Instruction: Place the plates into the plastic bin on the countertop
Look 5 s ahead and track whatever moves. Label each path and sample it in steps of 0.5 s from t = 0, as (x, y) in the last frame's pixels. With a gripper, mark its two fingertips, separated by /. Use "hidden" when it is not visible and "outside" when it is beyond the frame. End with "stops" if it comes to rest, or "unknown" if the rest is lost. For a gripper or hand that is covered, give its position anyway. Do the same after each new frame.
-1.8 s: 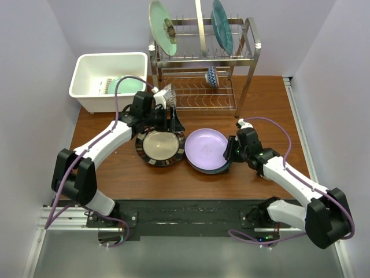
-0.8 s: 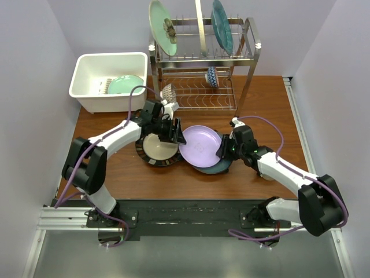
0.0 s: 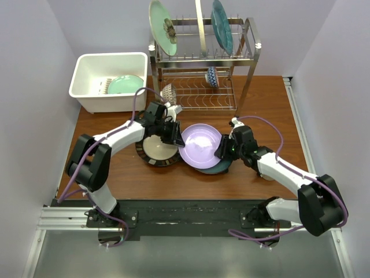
purple plate: (201, 146) (201, 146) (200, 145) (198, 143) (191, 134) (184, 129) (178, 125) (166, 117) (151, 107) (135, 97) (125, 89)
robot's left gripper: (183, 145)/(185, 145) (183, 145)/(184, 145) (182, 143)/(183, 143) (179, 141)/(180, 141) (172, 133)/(173, 133) (164, 129)/(165, 129) (160, 126)/(161, 126) (147, 120)/(148, 120) (130, 114)/(131, 113) (115, 109)/(116, 108) (108, 103)/(109, 102)

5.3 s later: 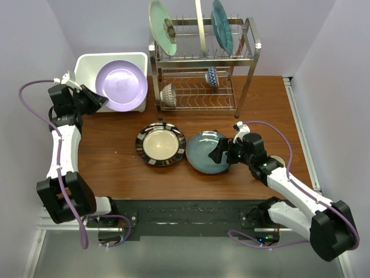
purple plate: (121, 86) (117, 74) (114, 66) (110, 61) (111, 69) (113, 78) (115, 82) (121, 84) stops
robot's left gripper: (106, 99)/(106, 99) (103, 88)/(104, 88) (99, 76)/(100, 75) (98, 75)/(98, 75) (98, 83)/(99, 82) (99, 86)/(101, 84) (98, 87)/(103, 81) (92, 85)/(100, 76) (95, 73)/(106, 65) (116, 93)/(128, 89) (137, 110)/(149, 108)
robot's right gripper: (209, 155)/(225, 153) (209, 156)/(225, 154) (209, 155)/(224, 154) (209, 156)/(225, 154) (209, 156)/(225, 155) (210, 156)/(226, 154) (210, 156)/(226, 154) (211, 157)/(226, 155) (210, 157)/(226, 155) (212, 157)/(228, 155) (215, 154)/(233, 153)

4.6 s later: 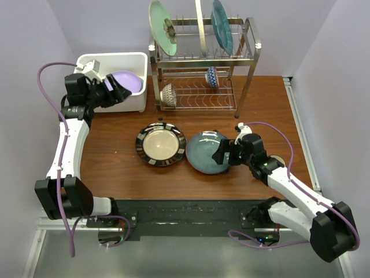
robot's left gripper: (118, 97)/(131, 93) (145, 115)/(158, 114) (166, 131)/(178, 132) (175, 139)/(186, 140) (180, 143)/(191, 144) (185, 144)/(194, 145) stops
robot's right gripper: (213, 156)/(229, 155) (217, 154)/(235, 154) (221, 154)/(238, 156) (223, 155)/(236, 157) (225, 156)/(234, 157) (226, 157)/(232, 158) (225, 158)/(229, 158) (224, 158)/(227, 158) (223, 158)/(226, 158) (222, 159)/(225, 159) (221, 161)/(224, 161)

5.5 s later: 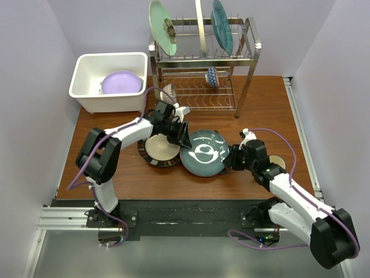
dark teal round plate: (204, 153) (207, 153) (209, 152) (208, 155) (208, 155) (206, 153) (203, 150) (197, 147) (195, 147) (193, 148) (191, 148)
robot's left gripper: (188, 147)/(192, 148) (191, 146)/(195, 147) (196, 144)/(199, 145) (194, 148)/(196, 149) (193, 148)/(195, 149) (191, 147)/(193, 147) (188, 141)/(189, 141) (180, 137)/(181, 137) (178, 136)/(179, 136) (177, 140)/(178, 140) (174, 140)/(175, 141)
robot's right gripper: (222, 161)/(225, 161) (223, 163)/(227, 163) (224, 164)/(228, 164) (225, 165)/(229, 165) (225, 164)/(228, 164) (223, 163)/(227, 163) (215, 155)/(224, 153) (211, 148)/(221, 145) (211, 149)/(220, 147) (211, 156)/(218, 156) (211, 154)/(212, 154)

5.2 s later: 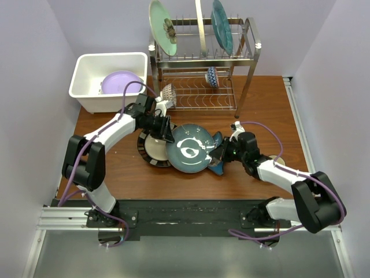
dark teal round plate: (190, 148) (191, 149) (194, 149) (195, 147) (184, 141) (172, 130) (161, 123) (152, 117) (143, 111) (137, 105) (130, 99)
robot's left gripper: (172, 141)/(175, 141) (174, 143)/(175, 143) (177, 143)/(178, 143) (177, 138)/(178, 138) (168, 133)/(168, 133) (154, 125)/(155, 125) (142, 121)/(142, 121) (133, 116)/(133, 116) (123, 113)/(124, 113) (116, 108)/(116, 108) (109, 102)/(110, 102)

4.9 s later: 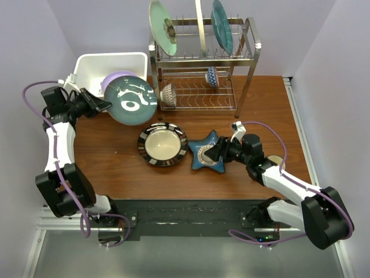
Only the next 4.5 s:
dark teal round plate: (131, 100) (125, 91) (120, 79) (115, 70) (111, 70) (113, 75) (115, 80) (118, 82) (120, 83) (123, 84)
robot's left gripper: (110, 103)/(110, 103) (105, 95)/(106, 95) (102, 85)/(102, 85) (98, 77)/(98, 77) (93, 76)/(94, 76) (97, 84)/(98, 84) (100, 85)/(101, 84) (101, 86)/(102, 84) (97, 85)/(101, 81) (97, 74)/(105, 69)

